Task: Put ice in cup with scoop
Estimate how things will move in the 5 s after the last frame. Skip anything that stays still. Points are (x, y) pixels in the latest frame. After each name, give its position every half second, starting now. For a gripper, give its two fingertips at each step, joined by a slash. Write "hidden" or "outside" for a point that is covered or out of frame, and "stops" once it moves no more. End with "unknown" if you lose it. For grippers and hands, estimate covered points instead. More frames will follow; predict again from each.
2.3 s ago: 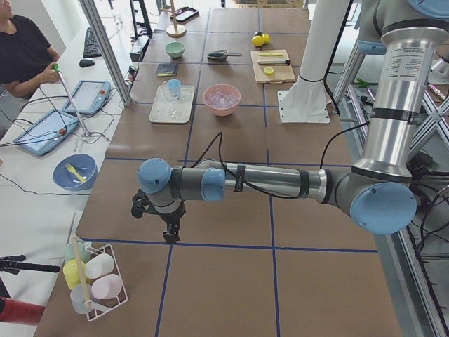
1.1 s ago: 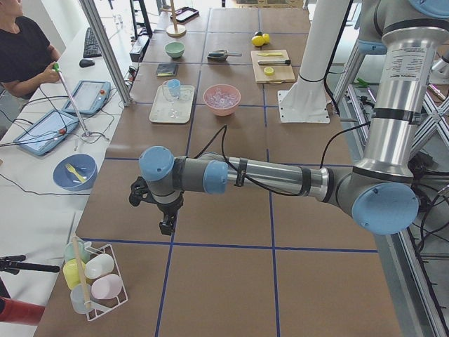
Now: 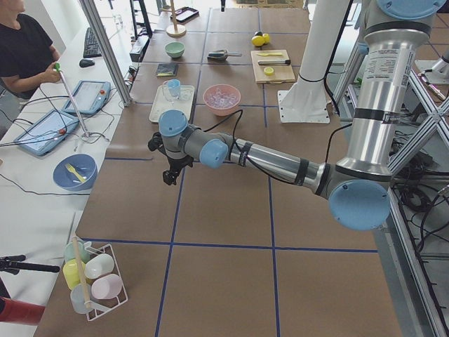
robot's left gripper: (174, 183)/(190, 167) (186, 154)/(204, 145) (207, 134)/(225, 132) (218, 120)/(235, 120) (217, 118)/(233, 118) (215, 119)/(231, 119) stops
robot's right gripper: (226, 12)/(226, 8) (226, 22)/(226, 19) (228, 28)/(229, 25) (231, 38)/(233, 34) (236, 47)/(237, 41) (240, 57)/(242, 50) (238, 59)/(241, 53) (236, 63)/(239, 57) (236, 61)/(237, 60) (238, 56)/(238, 54) (240, 52)/(240, 51)

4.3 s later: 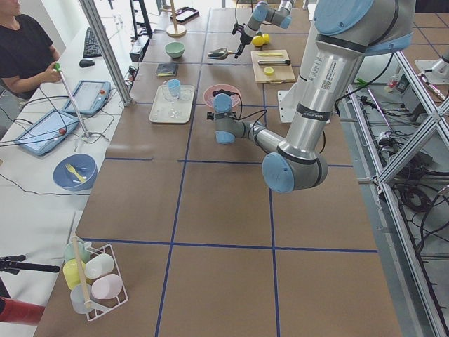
metal scoop: (221, 53) (221, 54) (221, 55) (218, 58) (223, 59) (225, 63) (225, 67) (223, 72) (224, 75) (225, 77) (226, 79)
robot's right gripper: (237, 59)/(238, 57) (239, 53)/(238, 51) (240, 53)/(239, 51) (237, 51)/(234, 49) (240, 46)/(237, 45) (240, 45)/(237, 44) (237, 49)/(234, 48) (234, 55)/(231, 53) (234, 56)/(231, 55) stops

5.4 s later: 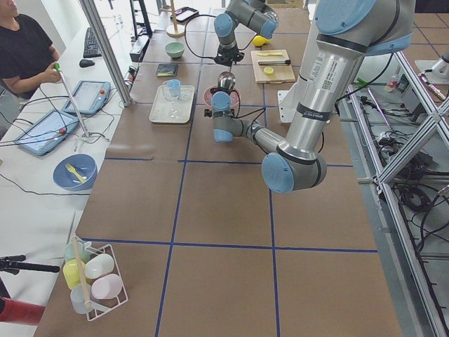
metal scoop: (227, 81) (226, 84) (226, 86) (225, 89) (225, 90) (225, 91) (225, 92) (224, 91) (223, 88) (222, 86) (219, 83)
robot's right gripper: (237, 62)/(234, 61) (236, 66)/(233, 66) (236, 72)/(233, 71) (238, 77)/(234, 76) (238, 81)/(236, 80) (240, 83)/(237, 82) (241, 87)/(238, 86) (239, 85)/(237, 84) (239, 81)/(236, 80) stops

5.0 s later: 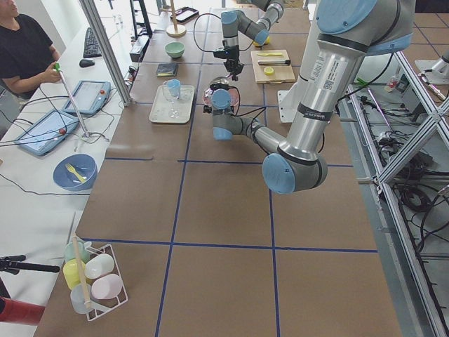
metal scoop: (220, 84) (208, 73) (195, 65) (187, 62) (185, 62) (186, 62) (187, 63) (191, 59) (197, 54) (204, 48) (213, 50)
robot's left gripper: (210, 112)/(227, 112) (209, 111)/(225, 112) (205, 113)/(222, 114) (205, 114)/(222, 114) (205, 115)/(222, 115) (205, 115)/(222, 116) (205, 115)/(222, 116) (205, 116)/(222, 116) (199, 124)/(216, 124) (189, 129)/(207, 129) (183, 137)/(202, 135)
robot's right gripper: (237, 81)/(235, 81) (231, 73)/(229, 73) (216, 64)/(214, 63) (208, 62)/(207, 61) (207, 58)/(206, 57) (209, 55)/(208, 53) (208, 53)/(207, 51) (211, 50)/(209, 48) (217, 44)/(216, 42) (222, 50)/(222, 48) (233, 56)/(233, 54)

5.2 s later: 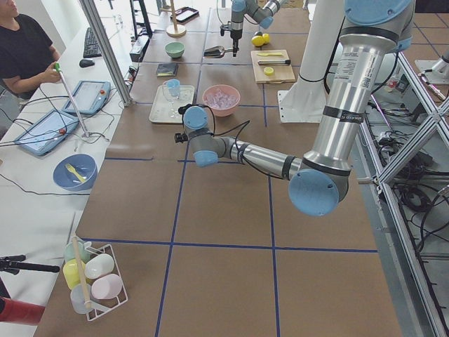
robot's left gripper: (183, 141)/(202, 138) (182, 142)/(201, 138) (182, 140)/(201, 137) (182, 140)/(201, 136) (181, 140)/(200, 137) (178, 151)/(197, 146) (179, 189)/(198, 180) (185, 237)/(201, 219) (192, 252)/(202, 228) (201, 242)/(205, 217) (194, 233)/(200, 209)
robot's right gripper: (236, 57)/(236, 56) (239, 59)/(239, 57) (239, 60)/(239, 59) (239, 61)/(239, 60) (239, 62)/(239, 57) (236, 52)/(237, 46) (229, 32)/(231, 27) (225, 21)/(225, 15) stops

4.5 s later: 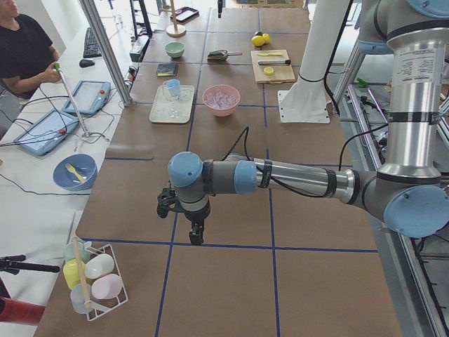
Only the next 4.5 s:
robot's left gripper: (200, 241)/(205, 216) (193, 233)/(199, 208) (191, 232)/(197, 207) (189, 232)/(196, 208) stops
robot's right gripper: (222, 19)/(222, 14) (222, 19)/(222, 15) (222, 17)/(221, 13) (221, 11)/(219, 6) (221, 9)/(219, 5) stops

